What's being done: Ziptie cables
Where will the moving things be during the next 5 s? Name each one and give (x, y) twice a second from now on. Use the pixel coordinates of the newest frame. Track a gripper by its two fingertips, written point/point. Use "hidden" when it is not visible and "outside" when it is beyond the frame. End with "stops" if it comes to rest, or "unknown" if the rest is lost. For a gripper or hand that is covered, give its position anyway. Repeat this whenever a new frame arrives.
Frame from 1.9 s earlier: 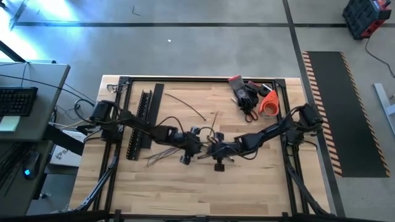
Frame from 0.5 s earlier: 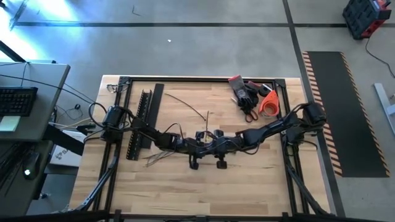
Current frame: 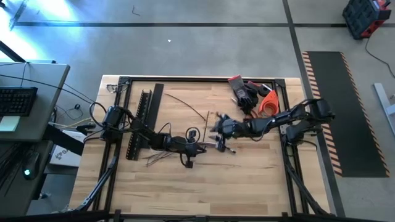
black zip tie: (205, 132) (202, 132) (201, 132) (201, 132) (202, 133) (202, 134) (203, 135) (203, 135) (205, 139) (208, 144) (209, 145)
black zip tie: (186, 105) (186, 105) (186, 104) (186, 104) (184, 106) (182, 112) (181, 115) stops
robot's right gripper: (209, 137)/(210, 132) (205, 125)/(208, 120) (202, 127)/(205, 122) (199, 122)/(202, 117) (201, 119)/(201, 119) (198, 119)/(198, 119) (204, 123)/(204, 122) (203, 121)/(203, 120) (205, 123)/(205, 123) (208, 135)/(208, 135) (209, 139)/(209, 139)

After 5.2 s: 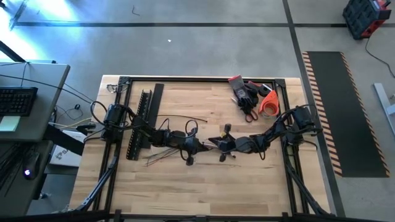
black zip tie: (209, 146) (208, 146) (208, 147) (207, 148) (205, 149) (203, 149) (202, 149) (201, 149) (201, 148) (202, 146) (202, 144)
robot's left gripper: (209, 150)/(209, 150) (209, 150)/(209, 150) (208, 152)/(208, 152) (205, 154)/(205, 154) (204, 155)/(204, 155) (199, 151)/(198, 153) (200, 151)/(200, 152) stops
robot's right gripper: (209, 140)/(209, 140) (208, 140)/(208, 140) (206, 143)/(206, 143) (202, 145)/(202, 145) (200, 146)/(200, 146) (201, 145)/(201, 145) (201, 144)/(201, 144) (198, 145)/(198, 145) (197, 145)/(197, 145) (198, 148)/(198, 143) (206, 147)/(205, 141)

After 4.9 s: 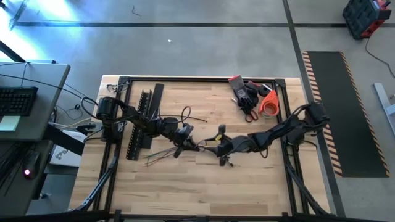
black zip tie: (202, 144) (202, 143) (201, 143) (201, 143) (201, 144) (199, 146) (197, 148) (202, 147) (212, 144) (218, 143) (217, 146)
robot's left gripper: (200, 151)/(200, 151) (201, 149)/(201, 149) (201, 150)/(201, 150) (200, 143)/(200, 145) (200, 144)/(200, 144) (198, 148)/(198, 148) (199, 149)/(199, 149) (201, 149)/(201, 149) (212, 149)/(212, 149) (222, 149)/(222, 149) (222, 153)/(222, 153)
robot's right gripper: (205, 148)/(204, 141) (200, 144)/(200, 137) (200, 138)/(200, 138) (200, 138)/(200, 138) (200, 139)/(200, 139) (198, 139)/(198, 139) (196, 145)/(196, 145) (201, 145)/(200, 141) (218, 151)/(219, 142) (223, 158)/(226, 153) (221, 156)/(224, 153)

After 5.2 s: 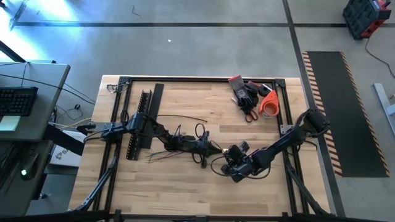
black zip tie: (217, 147) (216, 146) (218, 148) (218, 148) (218, 148) (220, 149) (222, 150) (224, 151) (222, 150) (223, 152) (230, 155)
robot's left gripper: (222, 152)/(222, 152) (221, 154)/(220, 158) (221, 148)/(219, 154) (220, 148)/(220, 150) (220, 148)/(218, 152) (219, 151)/(219, 151) (218, 146)/(218, 146) (217, 148)/(217, 148) (217, 148)/(217, 149) (217, 147)/(217, 147) (215, 143)/(215, 143)
robot's right gripper: (223, 154)/(224, 153) (224, 149)/(224, 149) (220, 151)/(220, 151) (220, 152)/(220, 152) (219, 153)/(219, 153) (219, 153)/(219, 153) (235, 169)/(235, 169) (222, 157)/(224, 153) (218, 151)/(219, 147) (221, 152)/(221, 152) (240, 166)/(240, 166)

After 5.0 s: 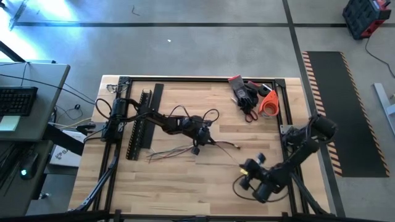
black zip tie: (230, 155) (232, 154) (233, 154) (232, 153) (231, 153) (231, 155) (235, 154) (221, 142) (235, 150) (233, 153) (227, 148)
robot's right gripper: (240, 166)/(240, 166) (246, 170)/(246, 170) (221, 156)/(223, 152) (217, 149)/(218, 144) (218, 146)/(218, 146) (228, 155)/(228, 155) (240, 158)/(240, 158) (219, 153)/(221, 146) (223, 156)/(224, 148) (217, 153)/(219, 146) (217, 148)/(218, 147)

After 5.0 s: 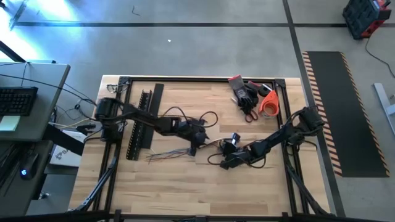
multicolored wire bundle: (191, 149) (194, 151) (197, 153) stops
black zip tie: (227, 148) (225, 147) (228, 147) (232, 153) (234, 156) (235, 156) (235, 157) (234, 157) (234, 159) stops
robot's left gripper: (209, 139)/(208, 144) (196, 146)/(195, 150) (208, 139)/(208, 142) (214, 146)/(213, 149) (216, 148)/(215, 150) (215, 149)/(215, 149) (216, 149)/(215, 149) (215, 149)/(215, 149) (216, 147)/(215, 152) (216, 150)/(215, 153) (216, 150)/(215, 151)
robot's right gripper: (217, 148)/(218, 147) (221, 140)/(221, 140) (221, 142)/(221, 142) (221, 150)/(221, 150) (221, 151)/(221, 151) (223, 153)/(224, 151) (217, 155)/(219, 148) (216, 151)/(217, 150) stops

